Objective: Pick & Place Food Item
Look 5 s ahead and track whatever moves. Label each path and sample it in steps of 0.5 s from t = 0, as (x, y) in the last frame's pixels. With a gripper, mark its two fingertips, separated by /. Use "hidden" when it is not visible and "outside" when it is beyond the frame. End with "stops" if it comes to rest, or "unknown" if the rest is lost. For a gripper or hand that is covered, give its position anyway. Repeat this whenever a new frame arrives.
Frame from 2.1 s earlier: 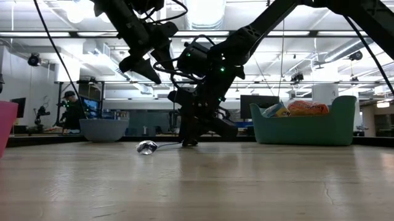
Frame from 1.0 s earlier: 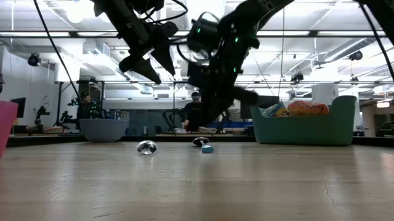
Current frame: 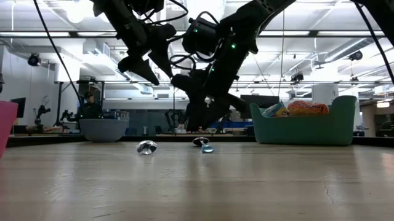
blue-handled spoon: (204, 145) (204, 145) (205, 145) (206, 145) (212, 144) (227, 135) (275, 84) (323, 33) hidden hidden hidden
robot's right gripper: (190, 125)/(201, 128) (195, 139)/(207, 140) (195, 146)/(206, 147) (198, 147)/(204, 147) (200, 147)/(200, 147) (212, 131)/(213, 131) (231, 83)/(231, 84) (281, 42)/(281, 43) (392, 27)/(393, 27) outside outside

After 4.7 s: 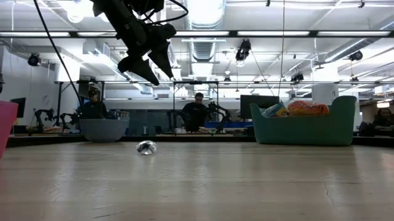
robot's right gripper: outside outside outside outside outside (386, 32)/(393, 36) (313, 16)/(318, 19) (254, 13)/(255, 14) (255, 57)/(255, 58) (264, 51)/(263, 51) (258, 46)/(257, 47)

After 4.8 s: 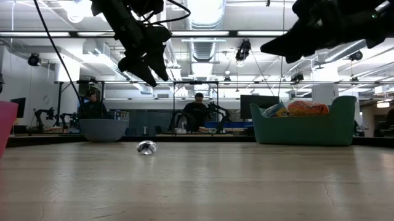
gray-handled metal spoon: (147, 147) (147, 147) (147, 147) (147, 147) (147, 147) (147, 147) (147, 147) (147, 147) (145, 147) (147, 148) (179, 115)
robot's left gripper: (156, 86)/(166, 81) (156, 86)/(166, 81) (156, 86)/(166, 81) (137, 90)/(155, 78) (132, 106)/(157, 97) (132, 133)/(161, 126) (131, 146)/(161, 141) (131, 156)/(159, 151) (137, 156)/(148, 154) (147, 154)/(149, 154) (179, 129)/(180, 129)

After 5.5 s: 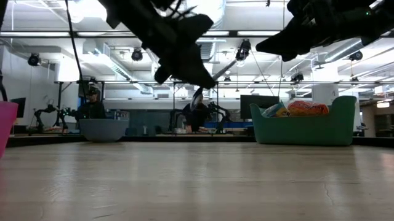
gray-handled metal spoon: (211, 82) (212, 60) (216, 39) (222, 31) stops
robot's left gripper: (209, 90)/(210, 90) (213, 63)/(213, 63) (214, 49)/(215, 49) (225, 35)/(225, 35) (223, 38)/(224, 38) stops

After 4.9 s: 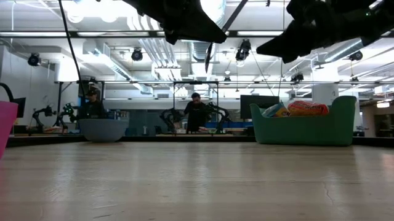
robot's right gripper: (256, 50)/(256, 50) (259, 51)/(256, 55) (260, 48)/(254, 58) (261, 49)/(254, 57) (261, 49)/(254, 57) (257, 32)/(252, 47) (260, 16)/(251, 36) outside/(249, 16) outside/(218, 16) outside/(213, 18) outside/(228, 19)

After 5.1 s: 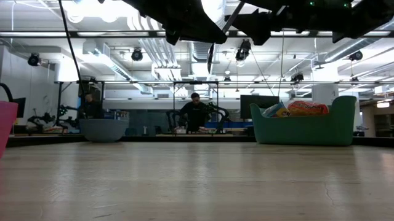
gray-handled metal spoon: (223, 32) (222, 33) (222, 33) (222, 33) (223, 33) (223, 33) (224, 34) (220, 62) (213, 108) (210, 145) (215, 145)
robot's left gripper: (224, 40)/(224, 40) (223, 42)/(224, 41) (224, 40)/(224, 40) (224, 40)/(224, 40) (224, 40)/(224, 40) (223, 41)/(224, 41) (223, 42)/(224, 41) (223, 44)/(224, 44) (222, 45)/(225, 42) (218, 47)/(230, 38) (217, 48)/(231, 37)
robot's right gripper: outside/(226, 18) outside/(220, 19) (225, 7)/(221, 21) (223, 13)/(222, 16) (223, 13)/(222, 16) (223, 13)/(222, 17) (223, 13)/(222, 17) (223, 14)/(222, 17) (223, 16)/(222, 18) stops

